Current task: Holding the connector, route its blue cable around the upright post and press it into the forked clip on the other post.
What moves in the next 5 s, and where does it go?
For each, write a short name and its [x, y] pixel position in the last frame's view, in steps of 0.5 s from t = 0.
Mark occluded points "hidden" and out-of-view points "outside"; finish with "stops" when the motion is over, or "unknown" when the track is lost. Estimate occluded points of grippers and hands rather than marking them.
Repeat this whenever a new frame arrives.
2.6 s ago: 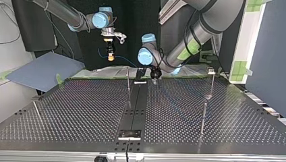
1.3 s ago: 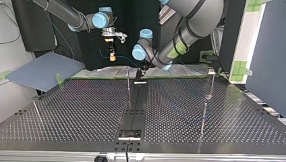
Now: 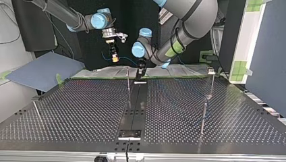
robot's right gripper: [116, 59] [116, 58] [117, 57] [117, 56] [116, 58] [114, 59] [112, 61] [110, 65] [107, 68] [104, 69] [102, 71]

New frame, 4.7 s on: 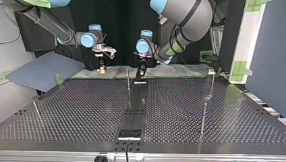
robot's left gripper: [142, 74] [142, 74] [137, 69] [135, 71] [136, 74] [139, 75] [141, 80] [140, 80] [135, 75] [134, 74] [132, 70]
robot's right gripper: [103, 70] [101, 72] [100, 70] [99, 70] [99, 72] [99, 74] stops

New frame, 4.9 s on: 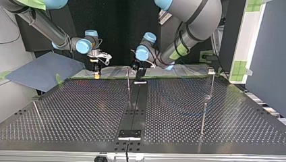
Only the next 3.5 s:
robot's left gripper: [132, 71] [131, 68] [130, 66] [131, 67] [131, 65] [137, 60] [141, 52] [145, 43]
robot's right gripper: [98, 75] [98, 75] [98, 75] [98, 75] [98, 75] [98, 75] [97, 76] [90, 79]

